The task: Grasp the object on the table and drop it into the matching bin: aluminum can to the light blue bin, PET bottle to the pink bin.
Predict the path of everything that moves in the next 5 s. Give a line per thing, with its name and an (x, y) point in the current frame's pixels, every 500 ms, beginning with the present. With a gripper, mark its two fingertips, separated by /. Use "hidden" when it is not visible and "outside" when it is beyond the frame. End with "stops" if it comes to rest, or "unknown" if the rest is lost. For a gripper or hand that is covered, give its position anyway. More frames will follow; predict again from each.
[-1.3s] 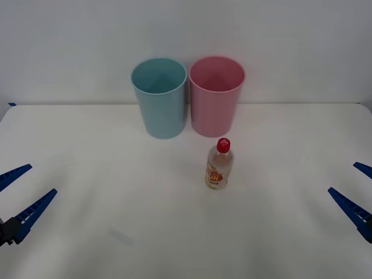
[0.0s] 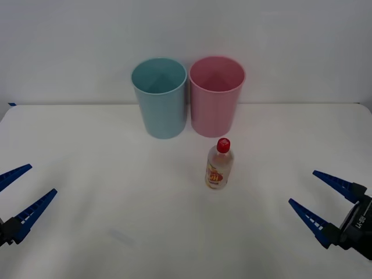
PET bottle with red cap: (219, 166) (219, 166) (219, 166) (219, 166) (219, 166) (219, 166) (219, 167) (219, 166) (223, 161) (233, 144) (248, 113)
robot's right gripper: (294, 201)/(316, 175) (269, 194)/(293, 169) (246, 187)/(271, 165) (232, 187)/(254, 164) (217, 183)/(239, 161) (205, 178)/(228, 157) (201, 176)/(223, 155) (209, 167)/(214, 162) (214, 161)/(218, 157) (221, 145)/(226, 141) (235, 115)/(240, 111)

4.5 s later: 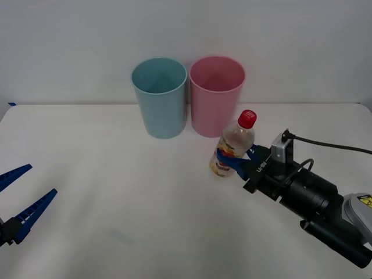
PET bottle with red cap: (233, 146) (247, 115) (245, 88) (236, 63) (226, 43) (220, 39) (217, 57) (213, 91) (220, 92) (218, 97) (217, 101)
robot's right gripper: (221, 147)/(225, 142) (234, 117)/(239, 113) (237, 80)/(242, 77) (227, 54)/(232, 50) (214, 44)/(219, 41) (211, 38)/(216, 36) (206, 41)/(220, 33) (203, 49)/(228, 35) (219, 77)/(243, 58) (243, 116)/(266, 91) (273, 158)/(294, 126)

